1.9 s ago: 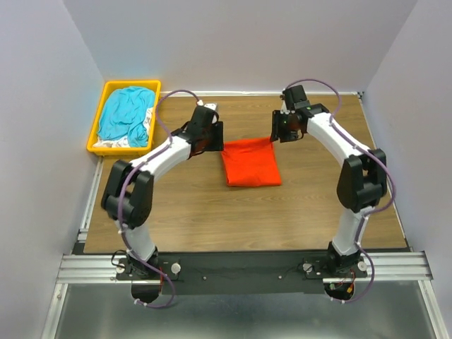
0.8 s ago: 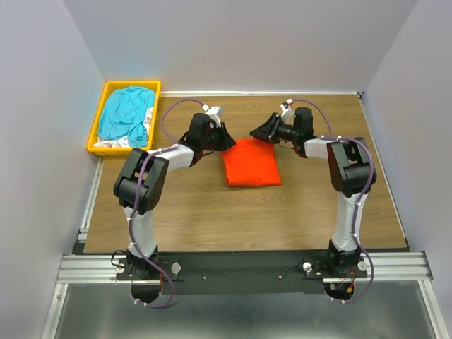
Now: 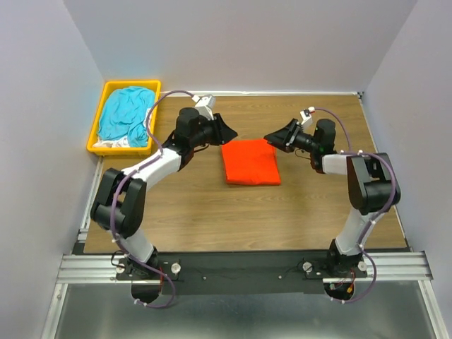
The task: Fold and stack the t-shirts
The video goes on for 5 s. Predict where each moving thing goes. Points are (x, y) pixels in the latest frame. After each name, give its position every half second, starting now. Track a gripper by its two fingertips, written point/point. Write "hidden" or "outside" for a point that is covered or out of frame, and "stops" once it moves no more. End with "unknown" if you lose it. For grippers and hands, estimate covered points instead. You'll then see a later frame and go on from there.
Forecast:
folded orange t-shirt: (251, 162) (249, 164) (242, 166) (242, 166) (242, 166) (242, 167) (242, 167) (243, 166) (243, 166) (244, 166) (252, 159)
robot's left gripper: (232, 134)/(238, 134) (235, 181)/(237, 181) (224, 175)/(231, 174) (195, 164)/(211, 161) (181, 168)/(198, 164) (178, 169)/(196, 165) (177, 178)/(194, 172) (178, 180)/(196, 175) (182, 166)/(201, 164) (179, 161)/(199, 160) (179, 164)/(198, 163)
robot's right gripper: (264, 138)/(267, 142) (266, 177)/(268, 183) (258, 165)/(261, 169) (224, 166)/(228, 171) (226, 167)/(231, 173) (208, 171)/(213, 177) (209, 180)/(216, 184) (249, 154)/(261, 155) (255, 154)/(267, 156) (256, 151)/(267, 151) (268, 145)/(268, 145)

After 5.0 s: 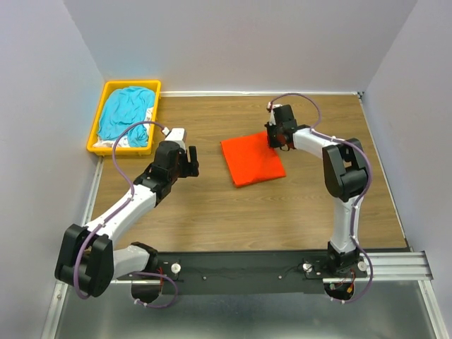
folded orange t-shirt: (253, 158) (294, 137) (297, 135) (301, 133) (316, 126) (331, 118) (343, 113) (347, 112) stops
robot's left gripper: (179, 164)/(198, 163) (180, 167)/(199, 167) (179, 167)/(199, 167) (179, 167)/(198, 167) (179, 167)/(198, 167) (180, 169)/(199, 169) (182, 168)/(201, 167) (181, 168)/(200, 168) (178, 165)/(197, 165) (171, 158)/(192, 157) (147, 145)/(172, 141)
robot's right gripper: (271, 143)/(271, 143) (309, 123)/(321, 119) (262, 136)/(274, 132) (268, 149)/(276, 146) (285, 144)/(285, 144) (315, 130)/(315, 130) (325, 124)/(325, 124) (328, 125)/(329, 125) (331, 125)/(332, 125) (321, 114)/(335, 111) (326, 114)/(354, 119)

